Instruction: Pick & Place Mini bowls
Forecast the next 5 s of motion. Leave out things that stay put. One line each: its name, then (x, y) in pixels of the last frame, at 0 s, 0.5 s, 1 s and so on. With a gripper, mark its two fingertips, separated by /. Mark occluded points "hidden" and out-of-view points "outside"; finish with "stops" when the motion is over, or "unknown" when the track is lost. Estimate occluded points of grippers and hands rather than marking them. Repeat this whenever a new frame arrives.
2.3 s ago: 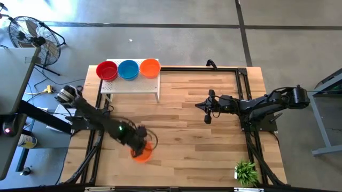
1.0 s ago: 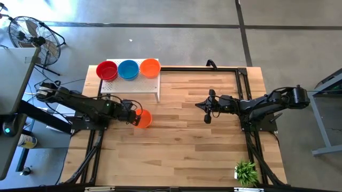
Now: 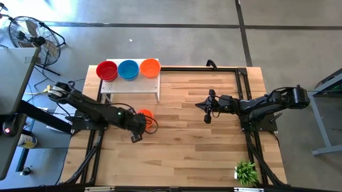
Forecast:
orange mini bowl: (144, 119) (144, 118) (144, 117) (153, 94) (151, 66) stops
robot's left gripper: (139, 123)/(141, 130) (144, 125)/(146, 133) (144, 128)/(144, 128) (156, 108)/(156, 108) (151, 70)/(151, 71) (152, 71)/(152, 71) (152, 71)/(153, 73) (151, 71)/(152, 73) (156, 72)/(156, 72) (165, 86)/(165, 86) (154, 94)/(154, 94)
robot's right gripper: (195, 105)/(195, 105) (195, 105)/(195, 105) (195, 105)/(195, 105) (195, 105)/(195, 105) (195, 105)/(195, 105) (195, 105)/(195, 105) (195, 105)/(195, 105) (195, 105)/(195, 105) (195, 105)/(195, 105) (195, 108)/(195, 108) (203, 103)/(203, 103)

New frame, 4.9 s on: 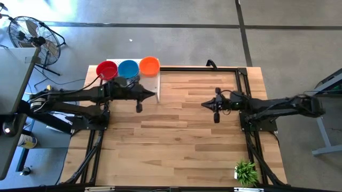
robot's left gripper: (156, 93)/(156, 93) (146, 95)/(146, 95) (138, 97)/(138, 97) (134, 97)/(134, 97) stops
robot's right gripper: (200, 105)/(200, 105) (212, 100)/(212, 100) (216, 99)/(216, 99) stops

